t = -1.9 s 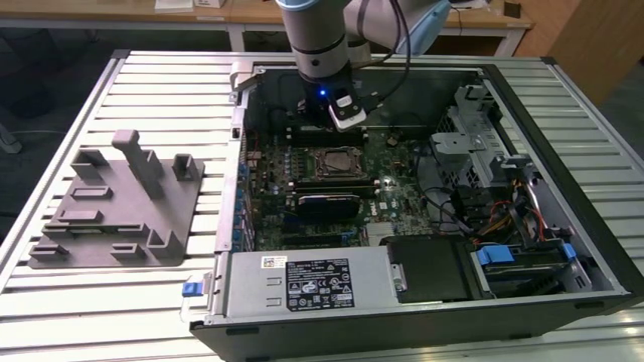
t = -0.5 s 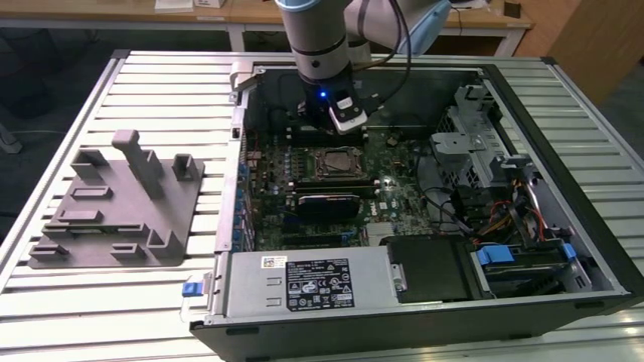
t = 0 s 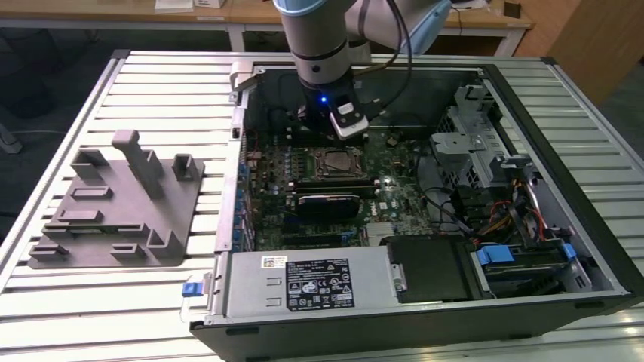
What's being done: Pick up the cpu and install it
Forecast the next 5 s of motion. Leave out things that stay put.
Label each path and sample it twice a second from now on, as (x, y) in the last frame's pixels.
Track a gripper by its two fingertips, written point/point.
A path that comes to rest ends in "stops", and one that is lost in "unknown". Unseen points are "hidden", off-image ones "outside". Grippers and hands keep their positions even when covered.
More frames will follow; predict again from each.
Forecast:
gripper: (340, 144)/(340, 144) (341, 148)/(341, 148) (341, 151)/(341, 151) (341, 155)/(340, 155) (339, 157)/(339, 157) (338, 159)/(338, 159) (338, 160)/(337, 160) (338, 160)/(337, 160) (338, 157)/(338, 157) (338, 153)/(338, 153) (339, 152)/(338, 152)

